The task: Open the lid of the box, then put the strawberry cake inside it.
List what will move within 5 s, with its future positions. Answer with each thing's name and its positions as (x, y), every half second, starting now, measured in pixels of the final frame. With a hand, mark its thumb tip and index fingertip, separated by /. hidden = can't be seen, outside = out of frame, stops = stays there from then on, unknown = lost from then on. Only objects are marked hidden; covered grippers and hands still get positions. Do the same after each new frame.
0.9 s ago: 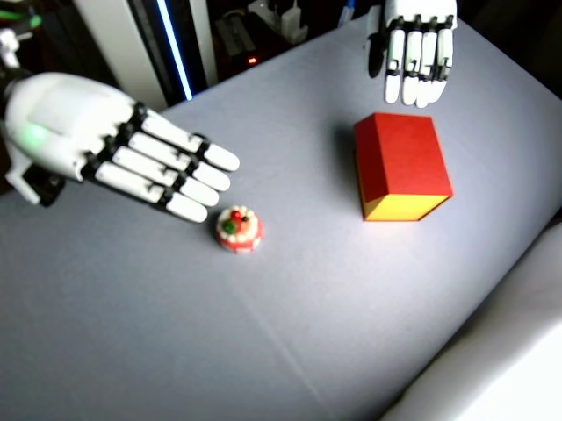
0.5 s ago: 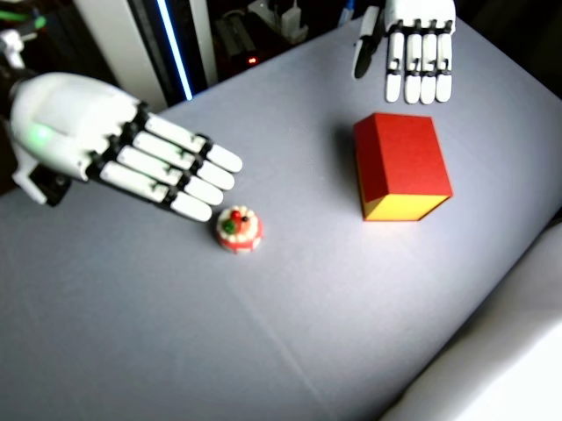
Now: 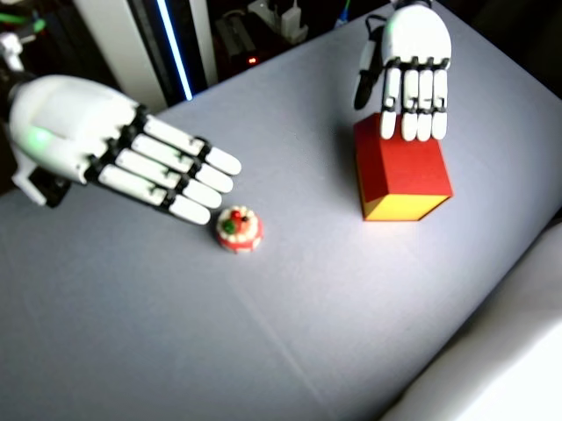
red and yellow lidded box: (400, 168) (400, 168) (403, 169) (407, 169) (414, 169) (418, 170) (412, 178) stops
left robot hand: (173, 159)/(240, 169) (174, 160)/(241, 171) (174, 161)/(241, 172) (175, 162)/(242, 172) (175, 165)/(241, 175) (173, 168)/(239, 179) (176, 169)/(241, 180) (191, 174)/(256, 183) (220, 205)/(278, 222) (231, 212)/(276, 235) (257, 203)/(288, 217)
right robot hand: (358, 108)/(386, 138) (360, 124)/(377, 151) (364, 129)/(380, 156) (373, 120)/(409, 144) (410, 94)/(485, 117) (444, 98)/(543, 105) (466, 113)/(559, 118) (407, 86)/(461, 95) (366, 71)/(399, 99) (365, 69)/(396, 95) (366, 69)/(396, 94)

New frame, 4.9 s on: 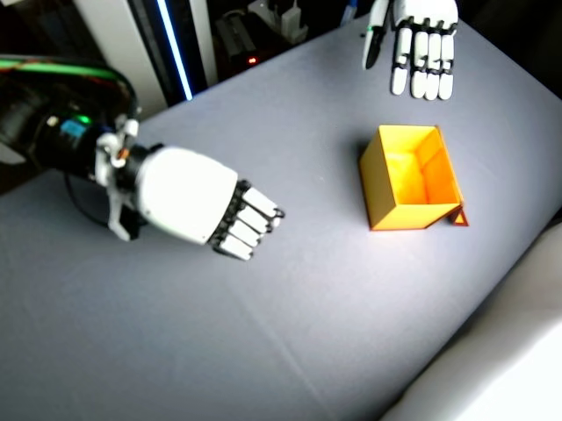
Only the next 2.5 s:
left robot hand: (243, 209)/(275, 223) (312, 180)/(341, 192) (376, 155)/(407, 166) (409, 142)/(446, 149) (420, 136)/(467, 138) (431, 130)/(488, 127)
right robot hand: (366, 68)/(396, 94) (367, 69)/(397, 96) (368, 73)/(396, 102) (368, 76)/(396, 104) (369, 80)/(397, 103) (370, 83)/(398, 103)

